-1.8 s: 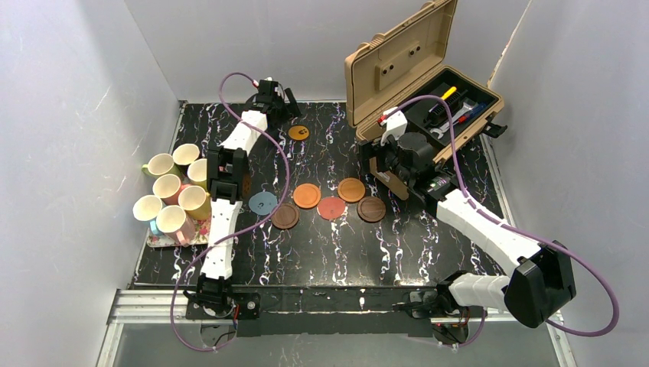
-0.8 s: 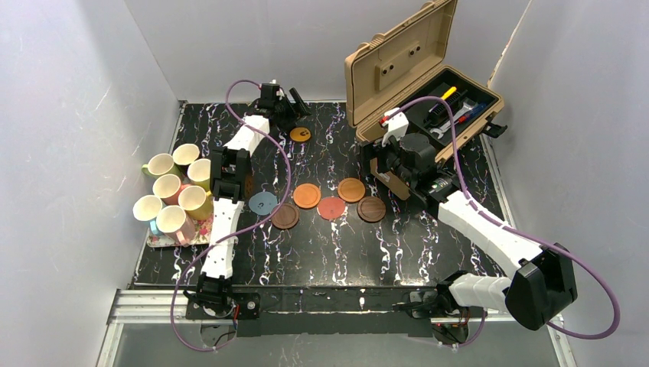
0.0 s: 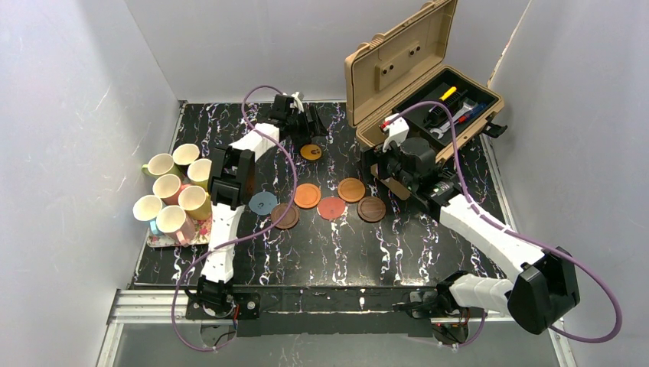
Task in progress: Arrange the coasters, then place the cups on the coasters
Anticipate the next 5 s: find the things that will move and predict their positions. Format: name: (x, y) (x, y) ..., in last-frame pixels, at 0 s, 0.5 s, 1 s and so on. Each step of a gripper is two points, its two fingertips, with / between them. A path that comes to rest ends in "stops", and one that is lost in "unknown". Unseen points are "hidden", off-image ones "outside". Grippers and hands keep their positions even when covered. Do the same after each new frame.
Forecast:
orange smiley-face coaster: (310, 152) (311, 162) (311, 163) (311, 163) (311, 163) (311, 163) (312, 164) (310, 164) (298, 167) (282, 173) (270, 178)
robot's left gripper: (314, 139)/(329, 133) (316, 149)/(331, 142) (313, 142)/(332, 135) (263, 136)/(284, 128) (225, 134)/(253, 127) (223, 140)/(251, 132) stops
robot's right gripper: (356, 162)/(383, 151) (358, 167)/(384, 157) (357, 180)/(382, 170) (321, 191)/(345, 176) (292, 181)/(316, 168) (299, 173)/(321, 162) (303, 172)/(326, 162) (300, 172)/(322, 161) (288, 177)/(307, 163) (272, 179)/(291, 165) (252, 187)/(270, 171)

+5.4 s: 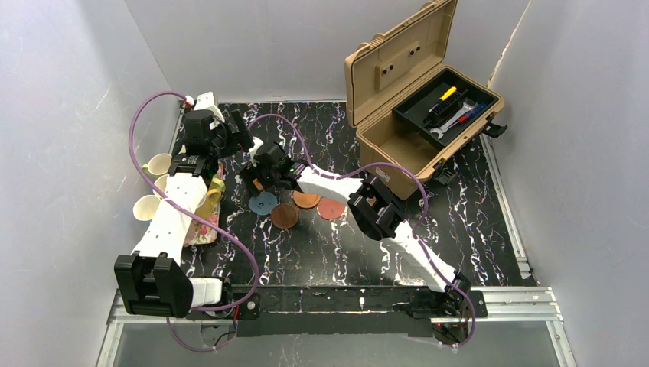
orange smiley-face coaster: (262, 182) (258, 184) (251, 187) (236, 188) stops
robot's left gripper: (224, 143)/(251, 134) (224, 143)/(251, 134) (224, 143)/(251, 134) (224, 144)/(251, 134) (217, 141)/(245, 131) (232, 152)/(258, 146) (234, 166)/(260, 163) (235, 175)/(260, 171) (235, 178)/(259, 172) (234, 185)/(259, 179) (235, 192)/(260, 185)
robot's right gripper: (248, 189)/(266, 173) (246, 190)/(264, 175) (242, 196)/(259, 179) (236, 205)/(250, 187) (253, 196)/(269, 181) (296, 164)/(316, 152) (304, 178)/(324, 167) (303, 178)/(323, 167) (306, 179)/(325, 167) (308, 179)/(328, 167) (311, 178)/(331, 166)

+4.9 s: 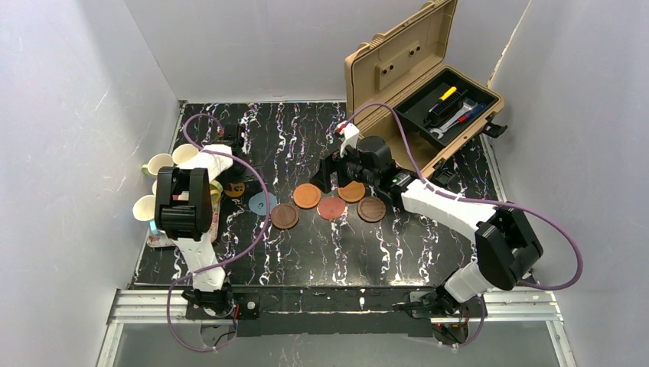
orange smiley-face coaster: (234, 188) (234, 188) (234, 188) (234, 188) (234, 188) (234, 188) (234, 188) (235, 193) (235, 199) (235, 205) (235, 212)
robot's left gripper: (235, 190)/(259, 183) (237, 184)/(262, 176) (240, 175)/(263, 168) (236, 175)/(259, 168) (234, 183)/(258, 176) (237, 183)/(261, 175) (236, 173)/(259, 166) (235, 179)/(258, 173) (235, 186)/(258, 179) (237, 191)/(261, 183) (240, 198)/(264, 190)
robot's right gripper: (310, 179)/(330, 167) (314, 177)/(334, 165) (314, 177)/(335, 165) (316, 181)/(336, 170) (317, 182)/(338, 170) (318, 183)/(339, 171) stops

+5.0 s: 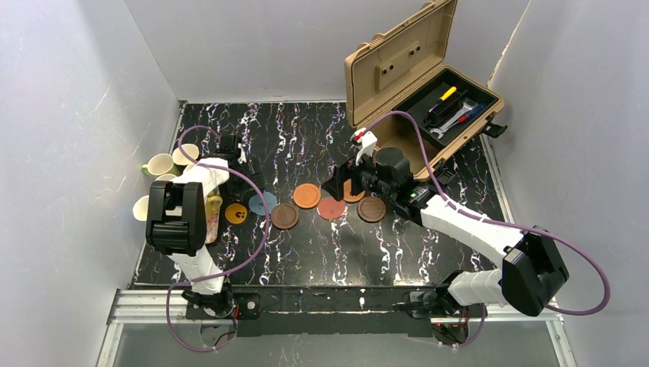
orange smiley-face coaster: (235, 213) (235, 222) (234, 227) (234, 228) (234, 228) (234, 228) (234, 228) (234, 228) (235, 228) stops
robot's left gripper: (240, 198)/(264, 190) (245, 208)/(269, 200) (241, 209)/(267, 200) (228, 223)/(255, 211) (229, 237)/(253, 222) (225, 243)/(248, 227) (225, 238)/(248, 221) (226, 234)/(249, 218) (228, 234)/(250, 219) (231, 233)/(252, 220) (234, 233)/(256, 221)

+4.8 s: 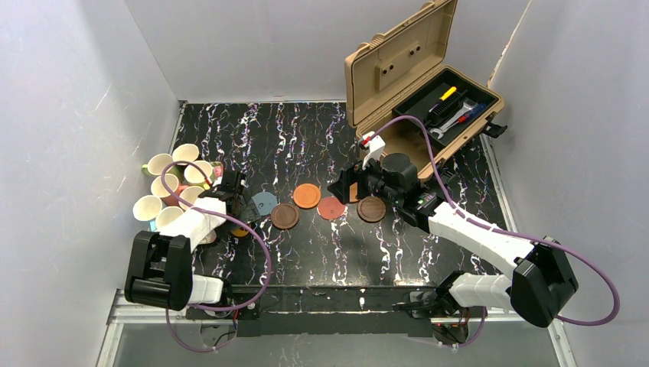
robot's left gripper: (234, 233)/(255, 221) (236, 233)/(258, 222) (238, 233)/(260, 223) (240, 233)/(262, 222) (240, 233)/(264, 222) (242, 236)/(267, 224) (236, 216)/(263, 204) (199, 174)/(226, 159) (185, 174)/(200, 161) (185, 178)/(196, 169) (193, 180)/(194, 179)
robot's right gripper: (329, 186)/(350, 174) (329, 186)/(350, 174) (329, 186)/(350, 174) (329, 186)/(350, 174) (329, 187)/(350, 175) (329, 186)/(351, 174) (335, 181)/(358, 169) (351, 177)/(375, 168) (363, 177)/(389, 169) stops

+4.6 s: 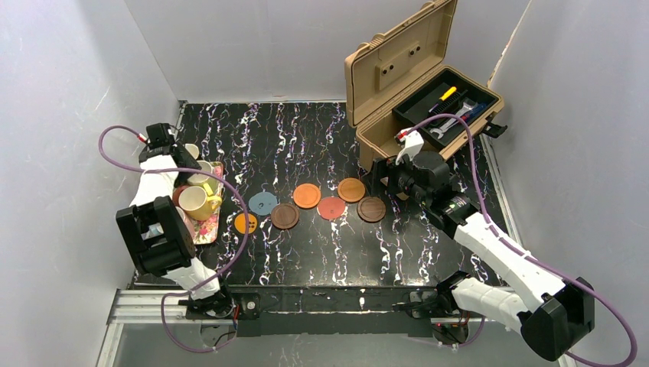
pale yellow-green mug: (202, 174) (205, 171) (208, 167) (228, 163) (290, 176) (299, 189) (299, 191) (306, 190) (323, 187) (368, 182) (377, 201)
robot's left gripper: (187, 179)/(196, 172) (194, 180)/(195, 179) (197, 174)/(198, 173) (215, 167)/(216, 167) (277, 174)/(278, 173) (289, 187)/(290, 187) (289, 189)/(290, 188) (290, 188)/(292, 188) (281, 171)/(305, 171) (261, 163)/(288, 161) (244, 160)/(272, 155)
robot's right gripper: (362, 177)/(388, 170) (361, 178)/(386, 171) (360, 179)/(386, 172) (361, 174)/(388, 168) (354, 171)/(380, 166) (322, 178)/(346, 175) (302, 175)/(322, 172) (312, 181)/(313, 180) (336, 175)/(337, 175) (380, 176)/(380, 175) (389, 190)/(389, 189)

